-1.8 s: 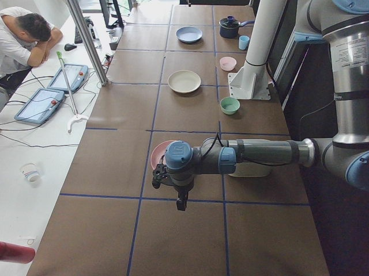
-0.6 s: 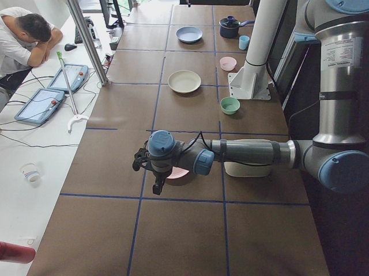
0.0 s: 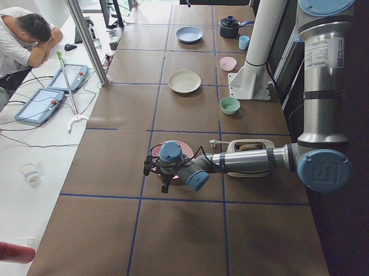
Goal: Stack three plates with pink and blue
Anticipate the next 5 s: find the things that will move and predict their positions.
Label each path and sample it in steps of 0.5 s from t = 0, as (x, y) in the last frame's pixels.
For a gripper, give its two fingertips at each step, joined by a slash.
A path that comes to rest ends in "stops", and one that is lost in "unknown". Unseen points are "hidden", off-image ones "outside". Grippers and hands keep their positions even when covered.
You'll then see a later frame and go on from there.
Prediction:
pink plate: (172, 159) (172, 159) (172, 159) (171, 151) (168, 134) (165, 117) (171, 89) (182, 81) (183, 80) stops
left gripper (near arm): (164, 193)/(165, 189) (167, 190)/(168, 186) (169, 187)/(170, 184) (169, 177)/(170, 174) (166, 160)/(166, 157) (163, 142)/(163, 140) (170, 106)/(170, 105) (181, 95)/(181, 93) (181, 95)/(181, 92) (181, 99)/(181, 96) (179, 134)/(180, 131)

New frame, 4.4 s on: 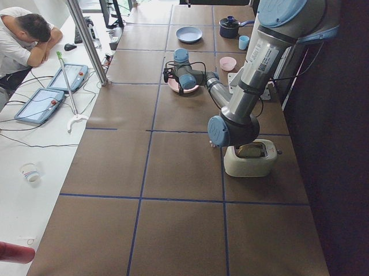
blue plate: (189, 34) (189, 34) (189, 34) (189, 34) (189, 34) (189, 34) (189, 35) (188, 36) (186, 40) (182, 53) (178, 67)
left gripper (near arm): (181, 95)/(181, 92) (179, 130)/(180, 127) (177, 166)/(178, 162) (175, 201)/(177, 198) stops
right gripper (far arm): (189, 7)/(189, 6) (189, 10)/(189, 9) (188, 12)/(188, 11) (188, 15)/(188, 13) (188, 21)/(188, 19) (189, 27)/(189, 25) (189, 30)/(189, 28) (188, 30)/(188, 29) (186, 33)/(186, 32) (183, 46)/(183, 45) (181, 60)/(181, 58)

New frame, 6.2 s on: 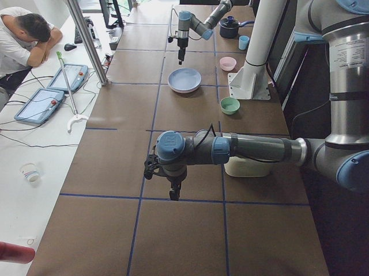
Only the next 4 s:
left gripper (near arm): (174, 201)/(175, 197) (172, 200)/(173, 197) (171, 201)/(173, 198) (174, 205)/(176, 201) (180, 206)/(181, 202) (186, 207)/(187, 204) (188, 209)/(188, 205) (189, 211)/(190, 207) (190, 212)/(191, 209)
right gripper (far arm): (180, 65)/(181, 63) (175, 43)/(176, 41) (174, 20)/(175, 18) (186, 9)/(186, 7) (188, 9)/(188, 7) stops

